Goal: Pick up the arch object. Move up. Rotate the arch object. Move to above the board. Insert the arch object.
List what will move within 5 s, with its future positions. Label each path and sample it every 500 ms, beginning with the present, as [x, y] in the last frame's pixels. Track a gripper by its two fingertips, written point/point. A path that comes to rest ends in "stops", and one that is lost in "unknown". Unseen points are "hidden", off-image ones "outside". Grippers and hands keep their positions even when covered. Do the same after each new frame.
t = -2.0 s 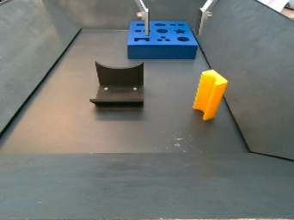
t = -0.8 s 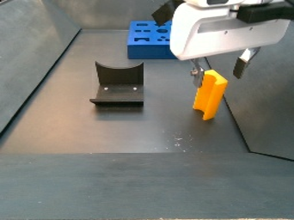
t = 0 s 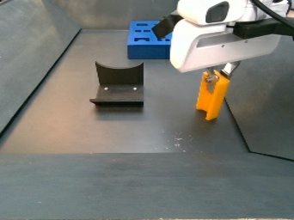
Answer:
yellow arch block: [213, 95] [216, 96] [218, 90] [220, 83] [212, 61] [206, 35] [205, 19] [205, 11] [206, 17] [202, 36] [198, 52]
gripper: [208, 91]/[222, 87] [211, 93]/[226, 89] [213, 91]/[227, 87] [216, 79]/[230, 75] [210, 59]/[226, 56] [199, 27]/[214, 25] [200, 2]/[217, 0] outside [199, 6]/[218, 6] [196, 29]/[213, 29] [192, 47]/[209, 46]

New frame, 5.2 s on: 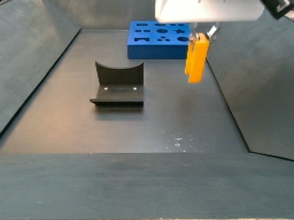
yellow arch block: [197, 57] [195, 69] [194, 72] [193, 73] stops
gripper: [191, 53]/[207, 52] [189, 64]/[204, 64] [188, 70]/[202, 69] [188, 70]/[202, 69] [179, 63]/[212, 62] [182, 45]/[219, 44] [183, 43]/[220, 47] [185, 41]/[219, 49] [188, 39]/[215, 51] [193, 38]/[209, 53] [196, 39]/[206, 55]

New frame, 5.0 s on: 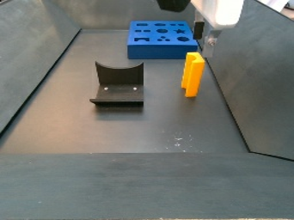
yellow arch block: [193, 74] [193, 74] [194, 72] [198, 68] [209, 47] [219, 29] [228, 12] [233, 4] hidden hidden hidden
gripper: [196, 39]/[206, 55] [194, 52]/[203, 68] [192, 64]/[200, 80] [199, 61]/[203, 69] [211, 43]/[216, 49] [221, 24]/[227, 31] [230, 4]/[237, 10] outside outside outside outside

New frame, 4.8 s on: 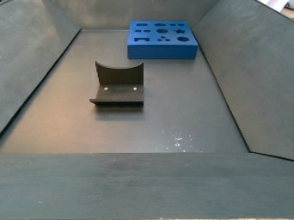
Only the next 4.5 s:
yellow arch block: hidden hidden hidden hidden [148, 1] [150, 11] [153, 21] [147, 23] [143, 23] [139, 23]
gripper: outside outside outside outside outside [146, 3]/[158, 3] [146, 18]/[157, 19] [141, 20]/[152, 20] [137, 21]/[148, 21] [133, 20]/[144, 20]

